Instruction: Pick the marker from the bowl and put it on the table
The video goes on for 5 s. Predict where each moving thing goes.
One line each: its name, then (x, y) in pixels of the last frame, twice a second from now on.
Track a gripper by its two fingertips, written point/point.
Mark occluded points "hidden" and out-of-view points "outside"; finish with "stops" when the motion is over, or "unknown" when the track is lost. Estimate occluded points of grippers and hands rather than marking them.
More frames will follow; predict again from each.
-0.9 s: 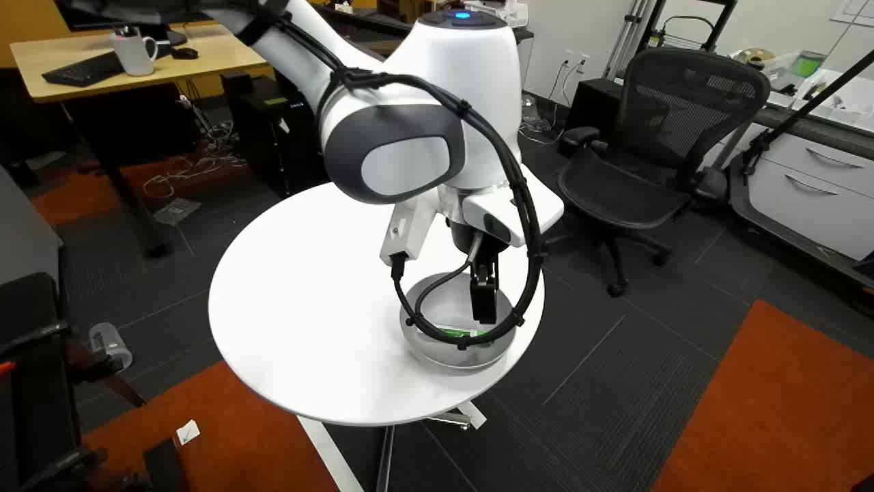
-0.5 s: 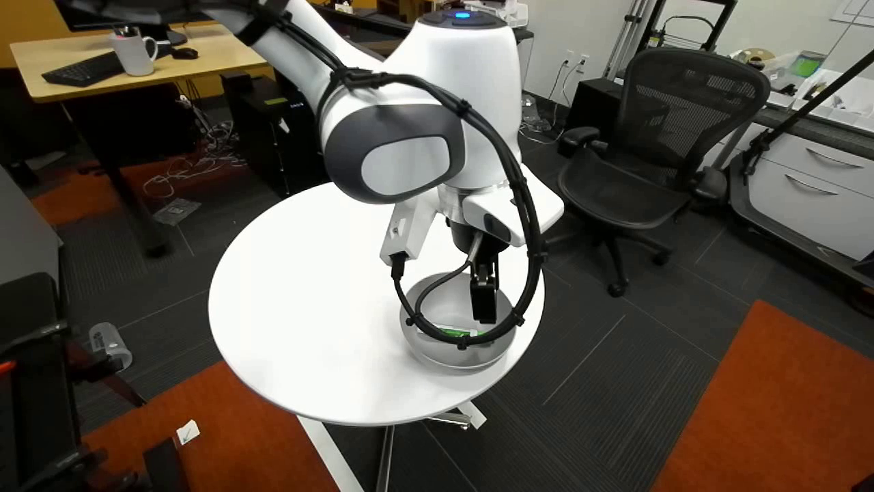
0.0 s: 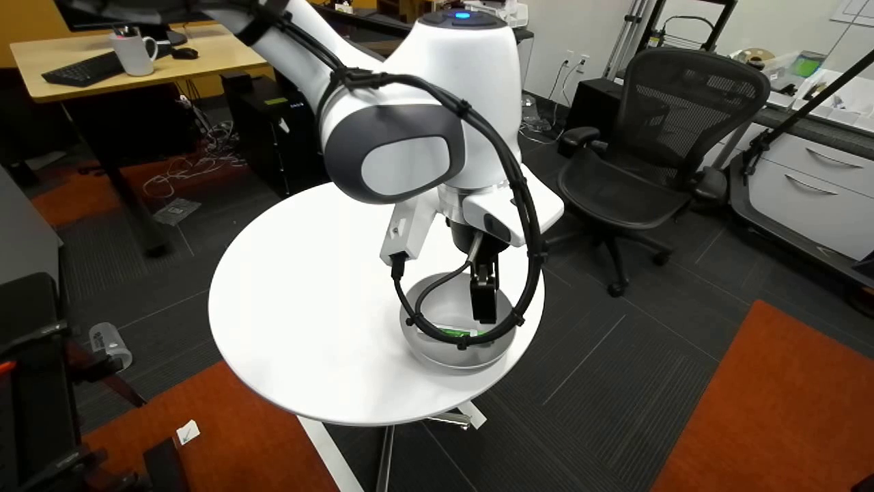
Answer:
green and white marker: (456, 333) (456, 333) (456, 333) (456, 333) (463, 326) (461, 315) (418, 296) (375, 277) (335, 267) (322, 282) (323, 297)
gripper: (490, 320)/(489, 271) (482, 334)/(483, 285) (474, 355)/(475, 308) (474, 357)/(474, 326) (480, 345)/(480, 335) (493, 320)/(492, 310) (476, 273)/(474, 264) (412, 250)/(410, 243) (362, 264)/(358, 259) (347, 273)/(340, 270) (346, 278)/(336, 276)

